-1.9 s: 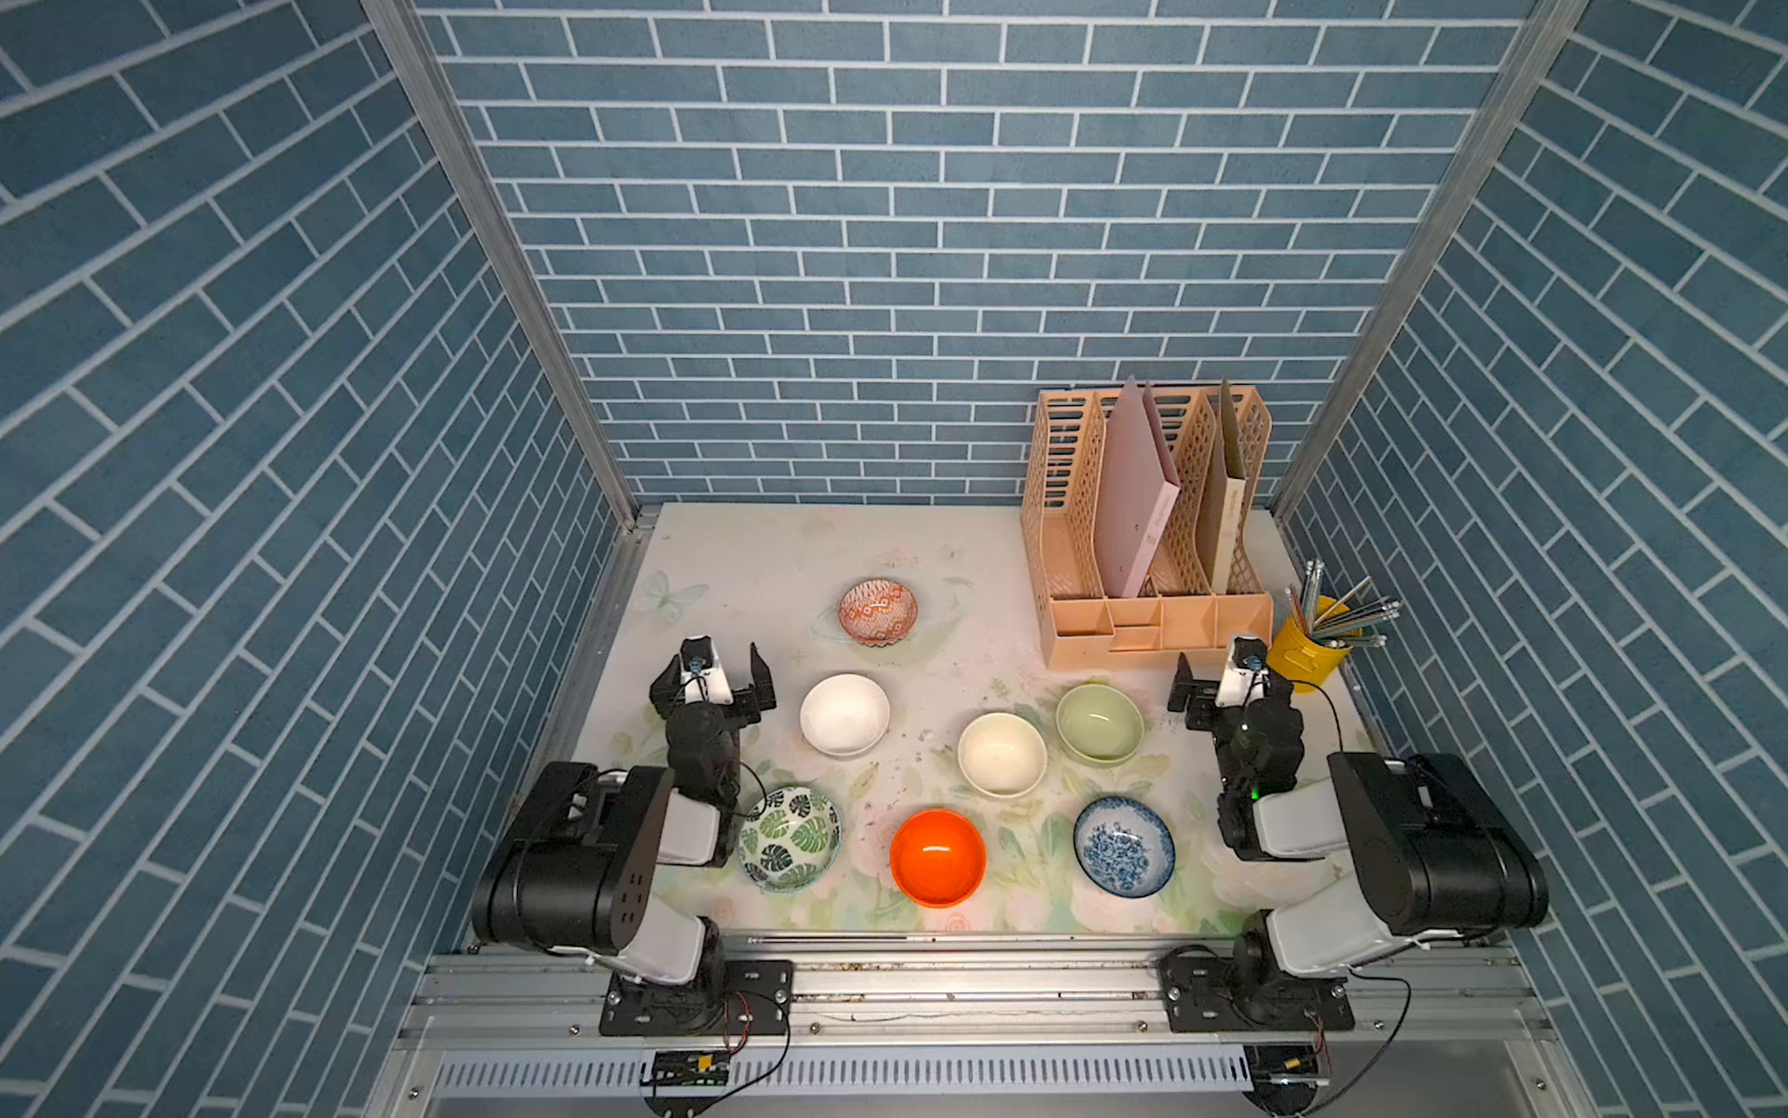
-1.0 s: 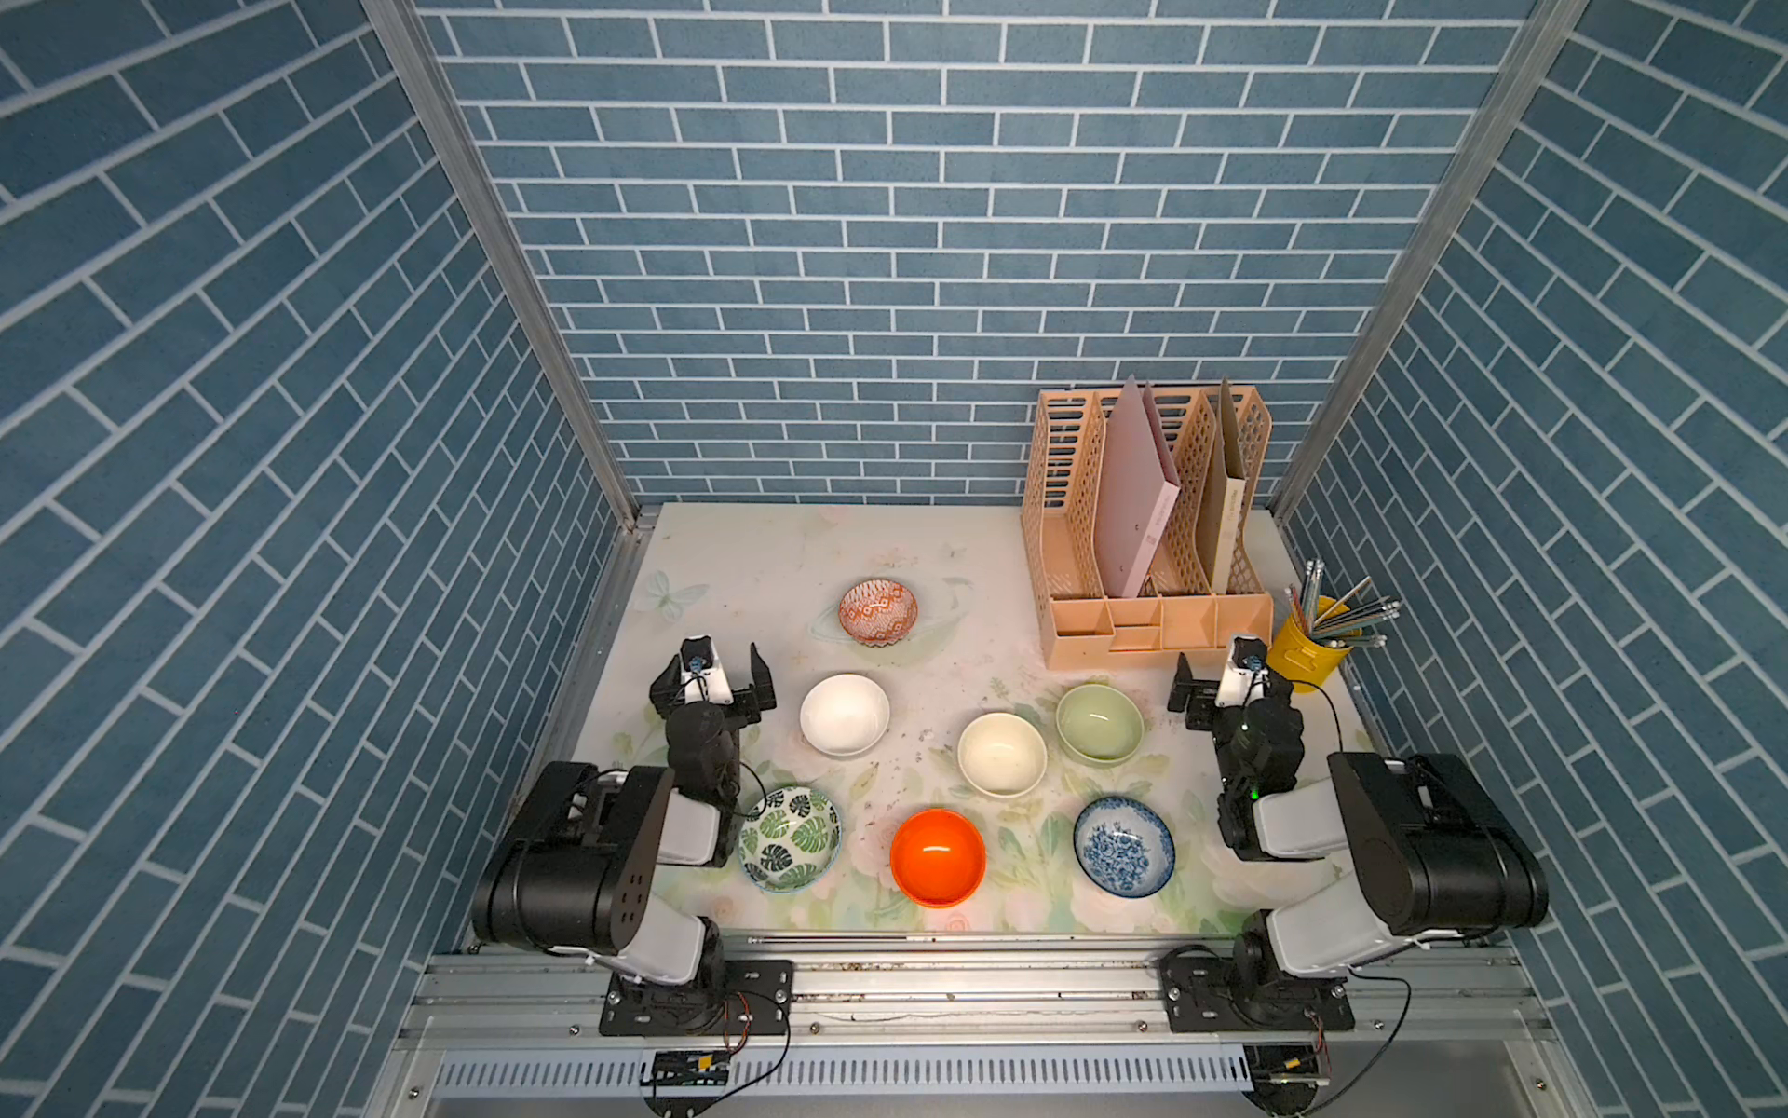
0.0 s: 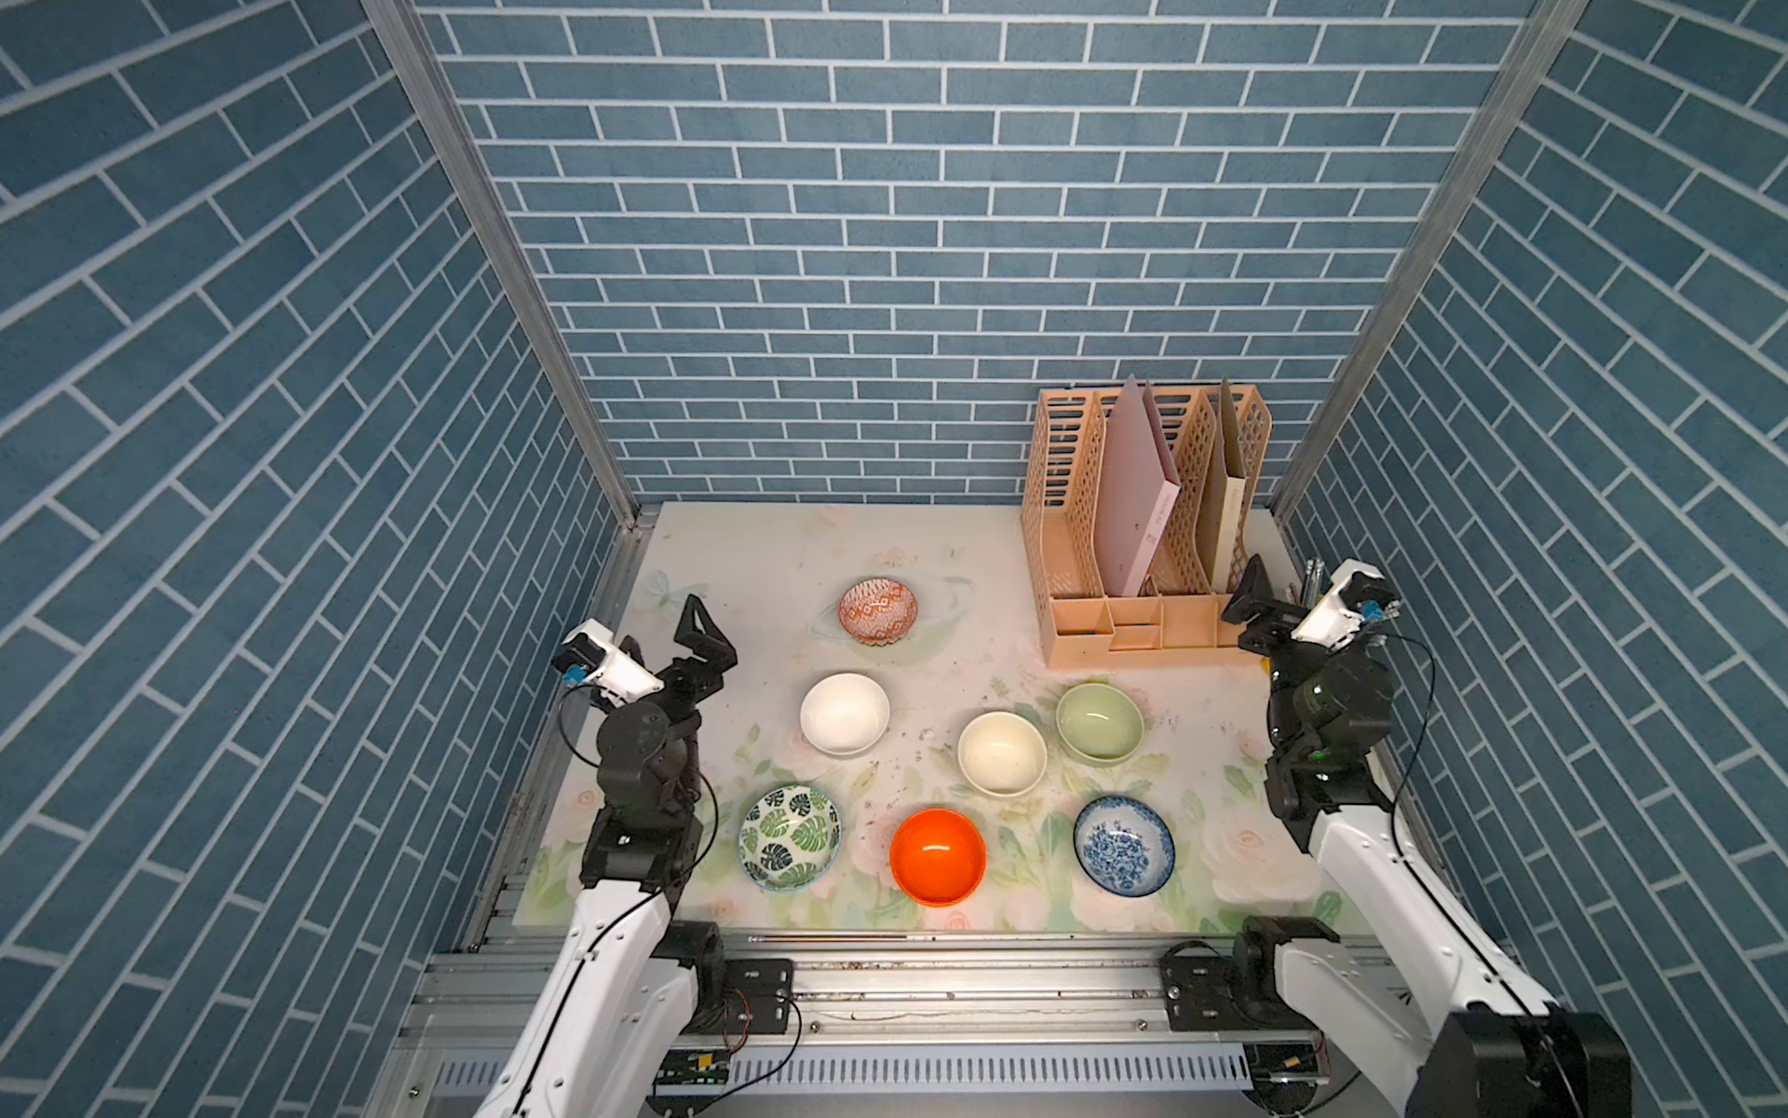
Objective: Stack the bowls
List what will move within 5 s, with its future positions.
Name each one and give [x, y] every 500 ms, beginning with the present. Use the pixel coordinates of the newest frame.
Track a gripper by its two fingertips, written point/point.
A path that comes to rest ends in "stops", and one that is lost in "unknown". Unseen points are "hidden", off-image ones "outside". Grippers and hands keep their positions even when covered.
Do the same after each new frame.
robot's left gripper: [634, 639]/[695, 600] [720, 672]/[765, 647] [716, 757]/[767, 714] [702, 768]/[756, 722] [698, 779]/[754, 731] [699, 782]/[755, 734] [701, 800]/[756, 749] stops
robot's right gripper: [1255, 560]/[1331, 583] [1188, 629]/[1230, 642] [1142, 726]/[1173, 738] [1130, 785]/[1163, 797] [1148, 806]/[1184, 820] [1152, 815]/[1186, 828] [1151, 820]/[1181, 831] [1151, 833]/[1175, 842] [1152, 839]/[1169, 844] stops

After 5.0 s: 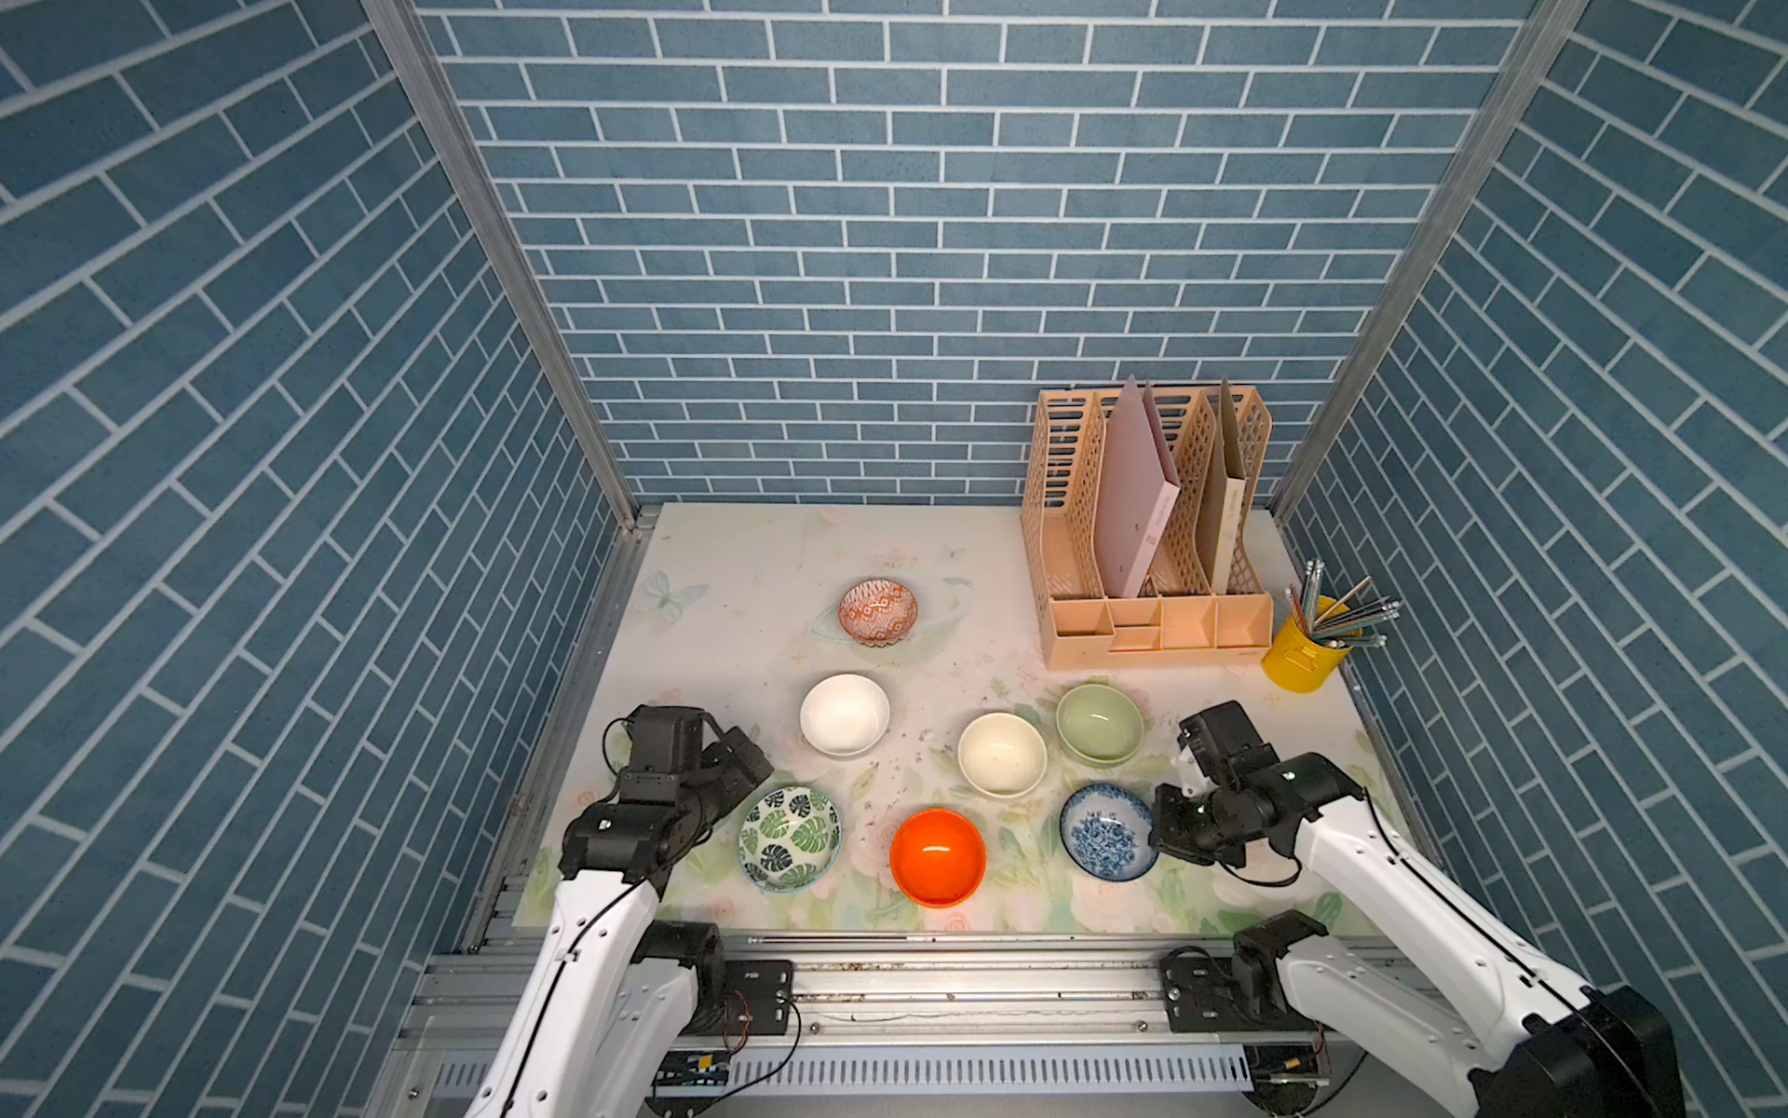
blue floral bowl: [1109, 833] [1112, 827] [1106, 771] [1094, 724] [1030, 696] [970, 688] [949, 692] [944, 697] [943, 700] [940, 702] [921, 721]
robot's left gripper: [704, 803]/[759, 752] [707, 804]/[762, 753] [710, 793]/[764, 746] [720, 732]/[769, 700] [762, 691]/[807, 669] [843, 705]/[880, 700] [888, 698]/[912, 697] [898, 703]/[909, 703] [887, 704]/[903, 704] [892, 704]/[898, 704] [880, 715]/[886, 714]
robot's right gripper: [1152, 842]/[1156, 843] [1155, 837]/[1159, 838] [1153, 793]/[1157, 794] [1141, 727]/[1144, 728] [1079, 694]/[1082, 695] [1001, 676]/[1004, 676] [985, 685]/[989, 685] [979, 685]/[982, 685] stops

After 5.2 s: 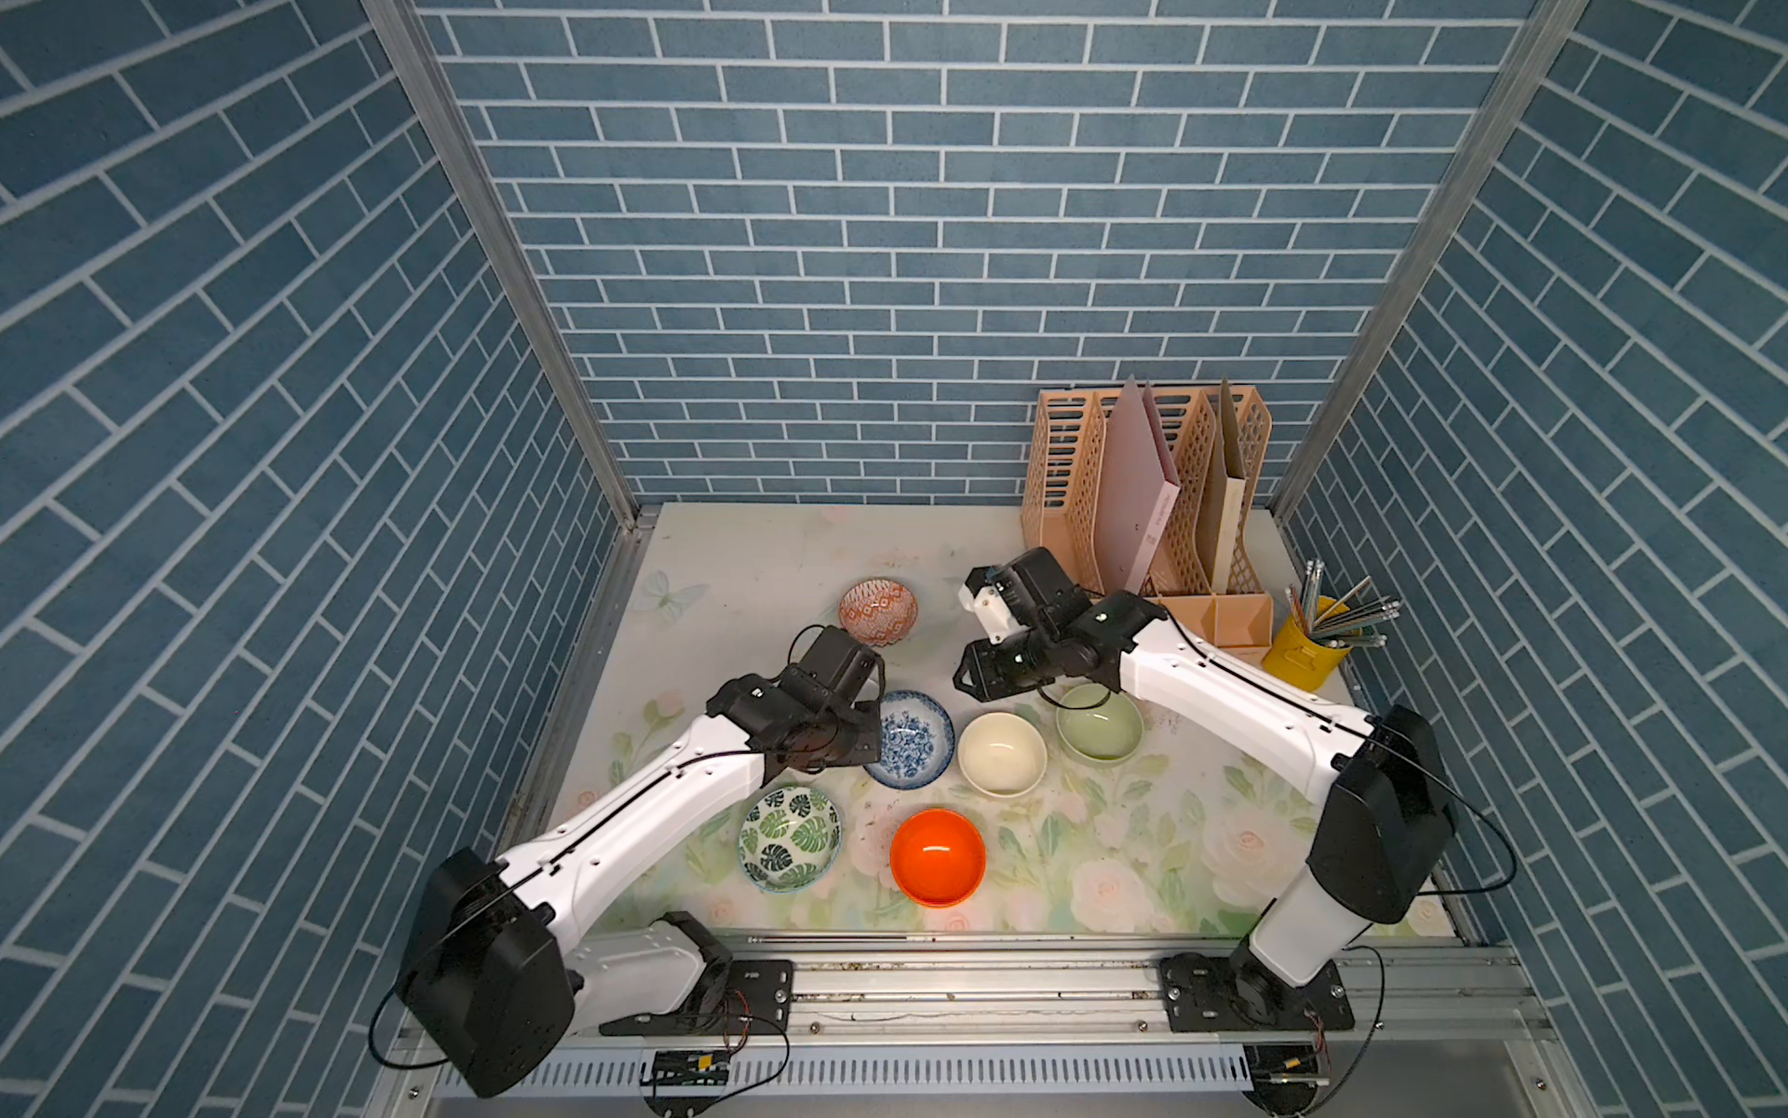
blue floral bowl: [905, 738] [869, 768] [827, 803] [810, 825] stops
robot's left gripper: [859, 739]/[864, 739] [802, 755]/[808, 753] [777, 819]/[782, 816] [762, 848]/[768, 844] [745, 846]/[751, 842] [747, 857]/[753, 853] [757, 856]/[763, 852] [759, 856]/[764, 852] [750, 861]/[772, 845] [742, 831]/[766, 814] [754, 768]/[778, 755]
robot's right gripper: [955, 683]/[972, 679] [971, 685]/[990, 680] [973, 711]/[989, 706] stops

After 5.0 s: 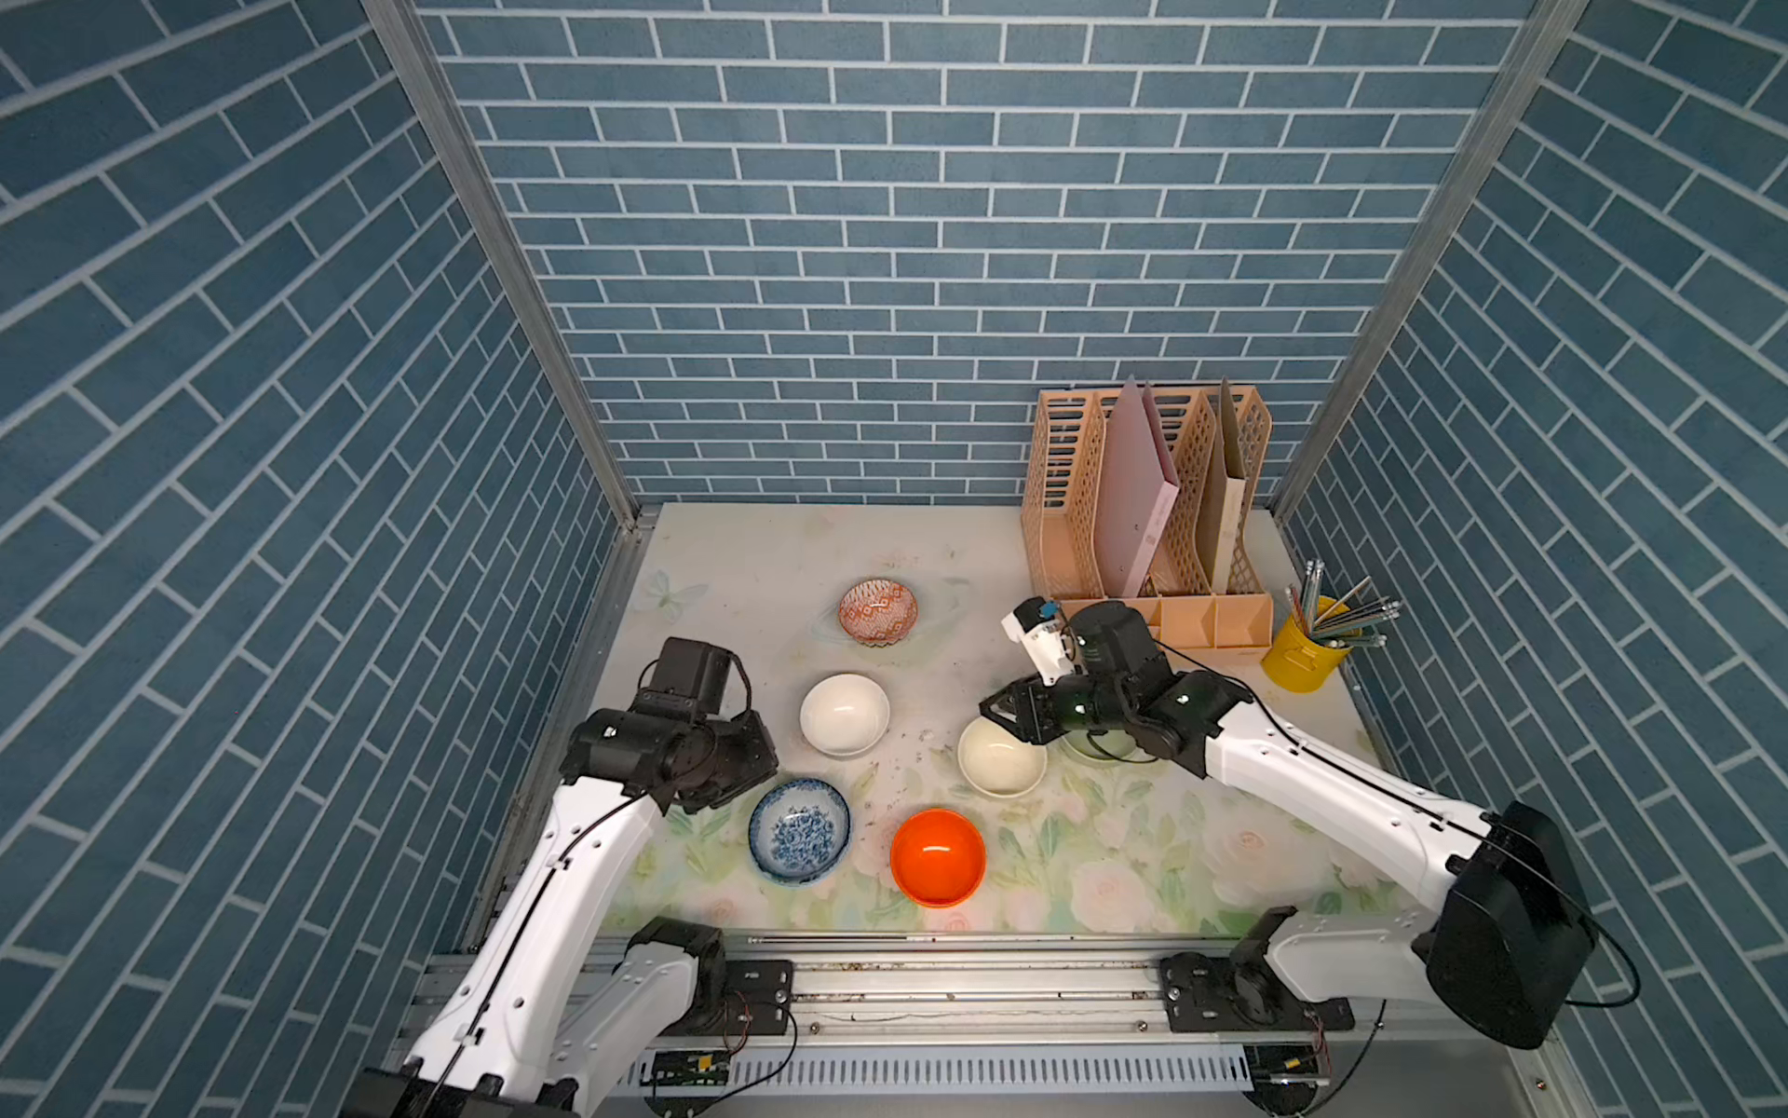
red patterned bowl: [877, 609] [877, 609] [877, 609] [877, 609] [877, 609] [876, 609] [875, 610] [868, 613] [845, 615] [816, 698] [804, 770]
robot's left gripper: [752, 774]/[776, 760] [789, 693]/[809, 682] [817, 634]/[834, 626] [836, 613]/[848, 607] [839, 617]/[849, 613] [840, 618]/[847, 615] [840, 617]/[845, 615] [842, 618]/[847, 616] [804, 619]/[809, 616] [764, 715]/[770, 713] [758, 784]/[763, 782]

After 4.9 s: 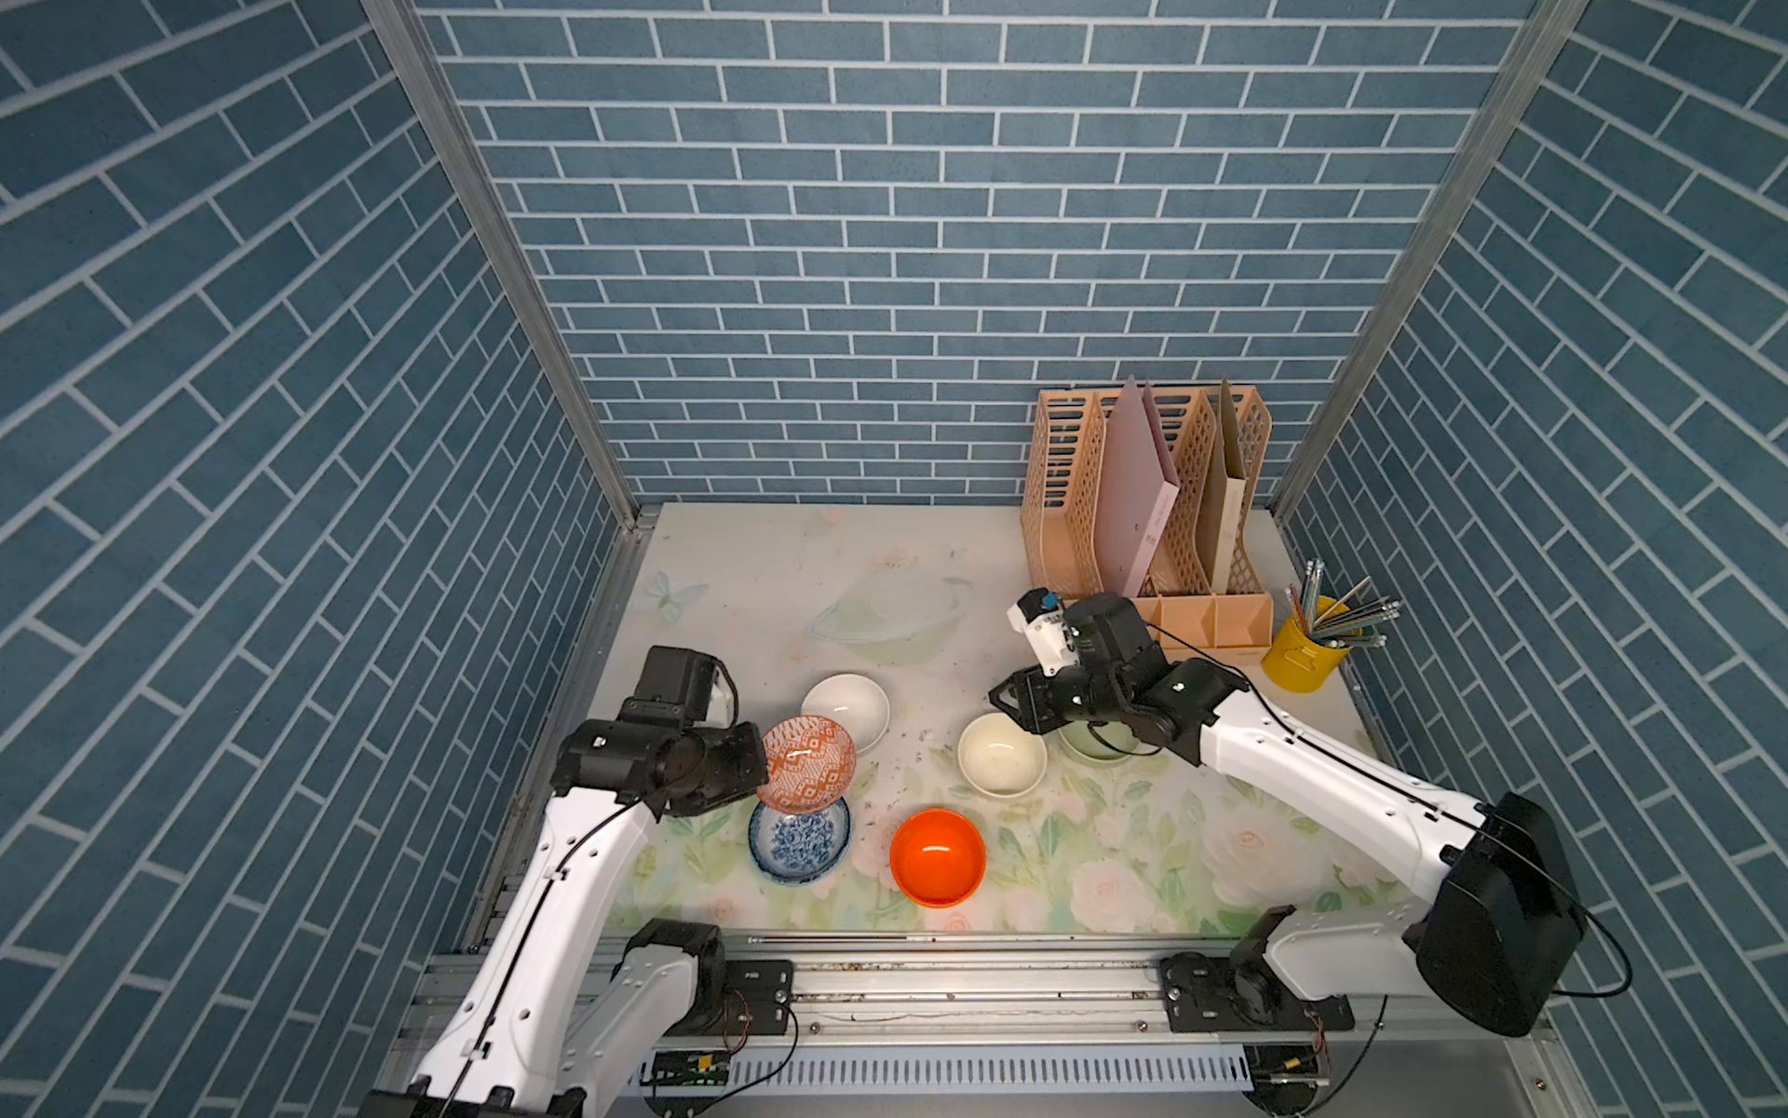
red patterned bowl: [805, 763] [802, 797] [800, 806] [800, 814] stops
robot's left gripper: [757, 775]/[763, 773] [755, 809]/[760, 806] [755, 829]/[760, 826] [751, 830]/[757, 827] [755, 834]/[761, 831] [754, 831]/[760, 828] [751, 833]/[757, 830] [750, 837]/[762, 830] [737, 807]/[763, 794] [753, 733]/[781, 719] [773, 691]/[800, 679]
robot's right gripper: [991, 697]/[1009, 690] [995, 697]/[1014, 690] [998, 703]/[1016, 697] [998, 707]/[1016, 701] [998, 707]/[1016, 701] [998, 708]/[1016, 701] [997, 708]/[1015, 701] [997, 709]/[1016, 702] [997, 709]/[1016, 702] [1009, 695]/[1028, 688] [1032, 689]/[1053, 684]

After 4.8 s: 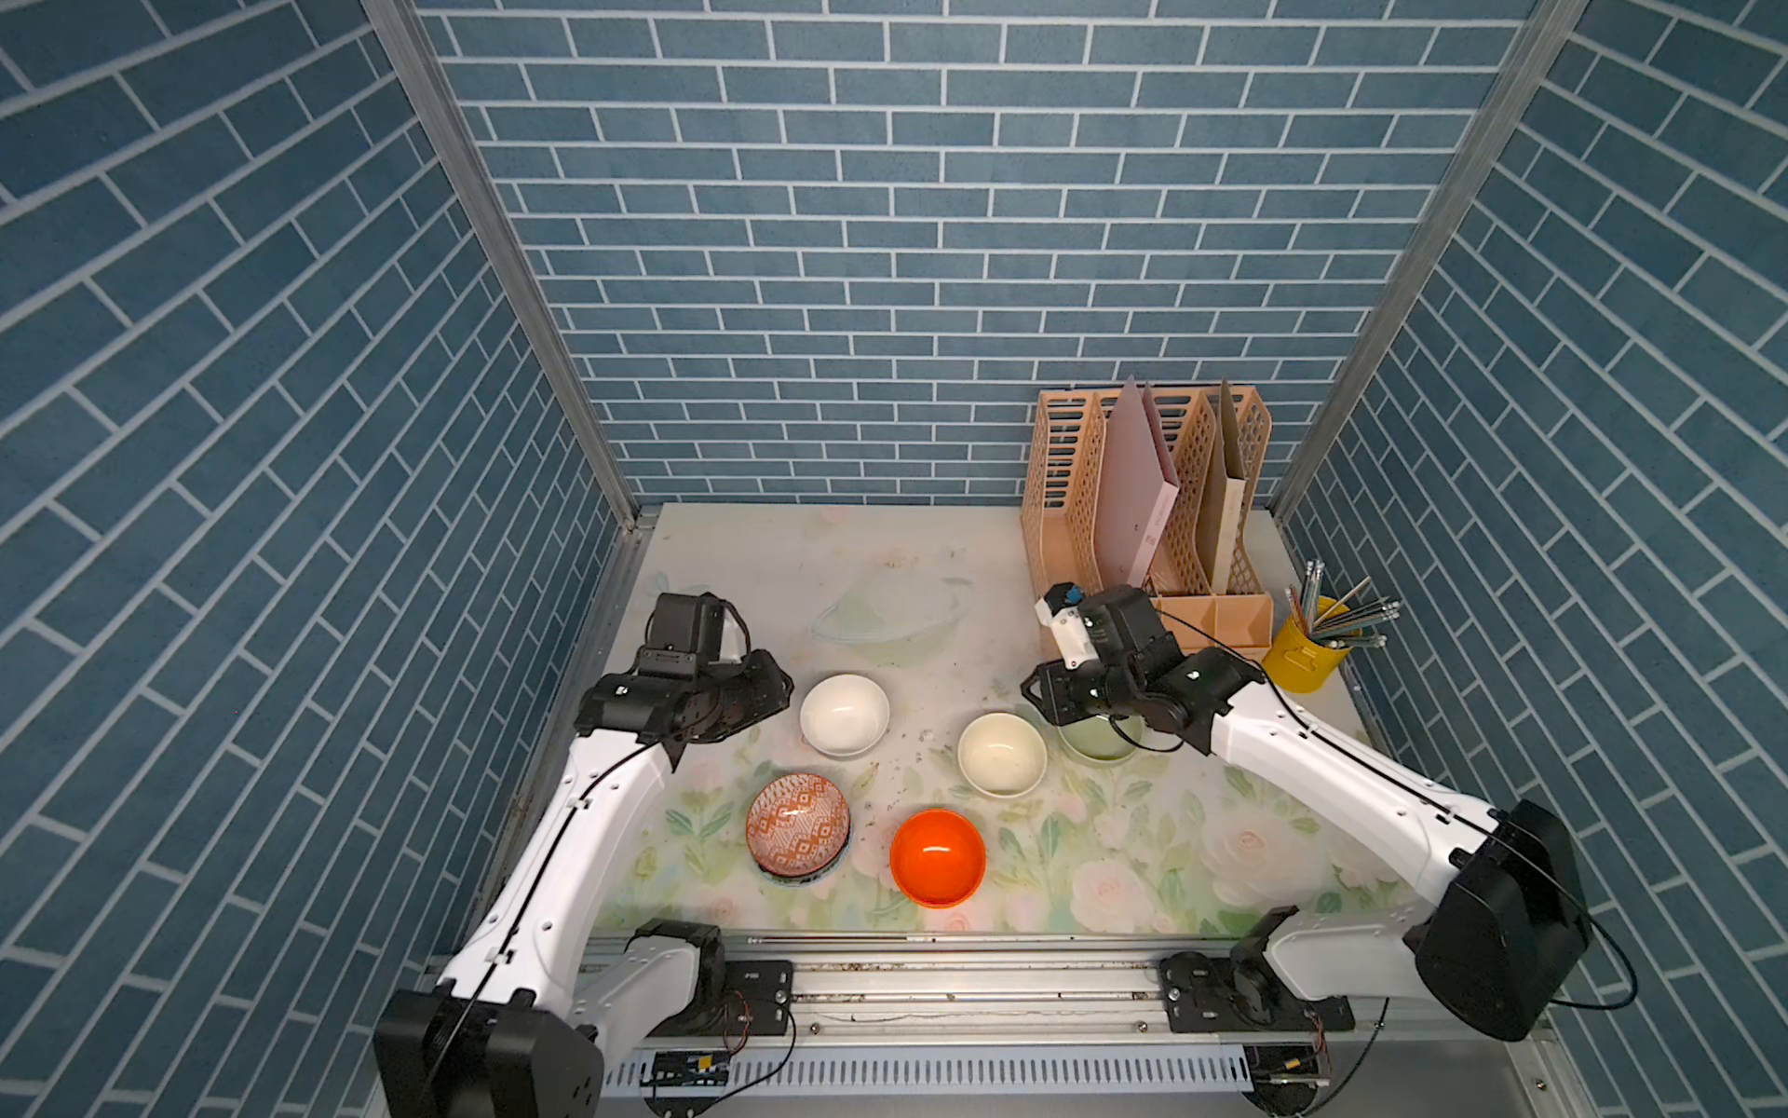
robot's left gripper: [766, 697]/[793, 683] [799, 700]/[826, 690] [794, 704]/[822, 695] [799, 694]/[826, 685] [801, 693]/[828, 684] [801, 693]/[828, 684] [801, 693]/[829, 684] [801, 693]/[828, 684] [832, 689]/[859, 682] [915, 687]/[944, 685] [930, 694]/[958, 693]
robot's right gripper: [1024, 688]/[1045, 683] [1033, 702]/[1055, 697] [1035, 719]/[1057, 714] [1032, 728]/[1052, 723] [1028, 734]/[1046, 730] [1028, 740]/[1042, 736] [1030, 743]/[1038, 741] [1033, 748]/[1037, 747] [1029, 732]/[1033, 731] [1025, 711]/[1029, 709] [1022, 708]/[1027, 707]

